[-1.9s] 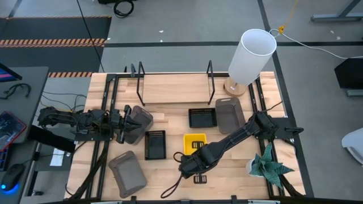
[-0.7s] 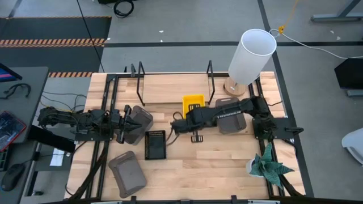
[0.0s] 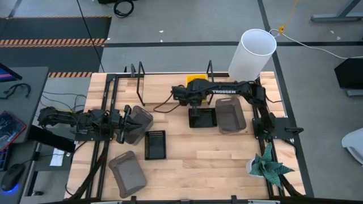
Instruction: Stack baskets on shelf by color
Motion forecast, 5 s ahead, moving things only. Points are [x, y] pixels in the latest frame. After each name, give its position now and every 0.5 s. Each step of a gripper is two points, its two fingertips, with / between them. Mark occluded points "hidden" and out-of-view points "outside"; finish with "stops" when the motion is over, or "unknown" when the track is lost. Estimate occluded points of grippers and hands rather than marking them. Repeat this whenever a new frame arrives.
robot's right gripper: [195, 101]/[195, 100] [199, 101]/[199, 99] [200, 101]/[201, 97] [204, 101]/[203, 97] [199, 100]/[199, 95] [185, 93]/[186, 89] [189, 95]/[190, 91] [178, 102]/[178, 98] [164, 132]/[163, 128] [159, 163]/[159, 158] [153, 163]/[153, 159]

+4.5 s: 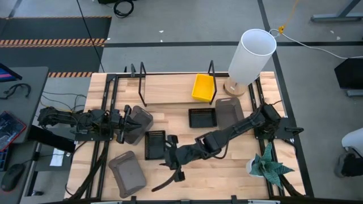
black basket: [155, 145] [155, 145] [155, 145] [155, 145] [156, 144] [161, 143] [166, 137] [175, 128] [188, 124] [199, 119] [204, 115]
robot's right gripper: [159, 163]/[159, 158] [153, 163]/[153, 159] [152, 166]/[151, 161] [154, 166]/[152, 157] [156, 160]/[155, 154] [164, 156]/[164, 156] [169, 152]/[169, 152] [176, 142]/[176, 142] [190, 138]/[190, 138] [193, 134]/[193, 133] [202, 130]/[202, 130]

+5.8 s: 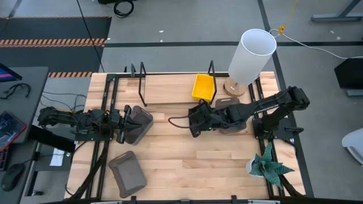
black basket: [204, 116] [203, 117] [202, 117] [202, 117] [202, 117] [202, 117] [202, 117] [204, 116] [202, 123] [192, 121] [180, 110]
black basket: [202, 118] [202, 118] [202, 118] [202, 118] [202, 118] [202, 118] [202, 118] [204, 117] [202, 123] [192, 122] [180, 110]
robot's right gripper: [194, 123]/[194, 123] [197, 123]/[197, 122] [196, 120]/[198, 119] [195, 118]/[198, 116] [190, 124]/[193, 122] [186, 122]/[189, 118] [188, 123]/[193, 119] [189, 123]/[192, 120] [187, 135]/[188, 134] [186, 149]/[186, 148] [174, 133]/[174, 133]

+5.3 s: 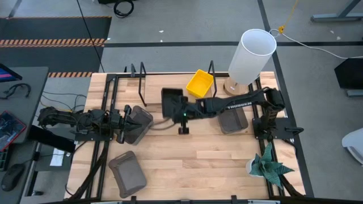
black basket: [172, 103] [175, 92] [176, 93] stops
black basket: [172, 104] [175, 92] [176, 93] stops
robot's right gripper: [173, 118]/[173, 117] [173, 105]/[174, 103] [175, 103]/[175, 101] [176, 105]/[177, 100] [182, 96]/[184, 92] [191, 93]/[193, 88] [196, 96]/[197, 92] [197, 102]/[198, 101] [201, 102]/[202, 101] stops

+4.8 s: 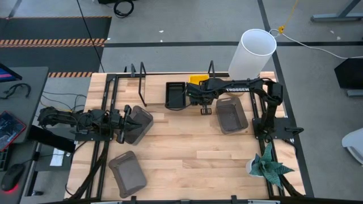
robot's right gripper: [203, 101]/[203, 100] [204, 102]/[204, 98] [199, 100]/[199, 96] [179, 108]/[179, 103] [165, 112]/[165, 107] [161, 109]/[161, 101] [164, 108]/[164, 100] [167, 104]/[167, 96] [169, 103]/[169, 96] [169, 104]/[169, 96] [183, 111]/[183, 103]

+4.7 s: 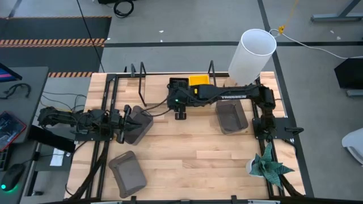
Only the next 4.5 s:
gray basket: [231, 115] [231, 115] [231, 115] [230, 115] [229, 116] [220, 123] [211, 130] [205, 134] stops
robot's right gripper: [172, 104]/[173, 96] [192, 114]/[193, 106] [211, 126]/[212, 118] [230, 122]/[230, 115] [221, 126]/[221, 121] [207, 139]/[207, 135] [191, 146]/[192, 141] [176, 144]/[176, 139] [162, 147]/[161, 141] [183, 128]/[183, 121]

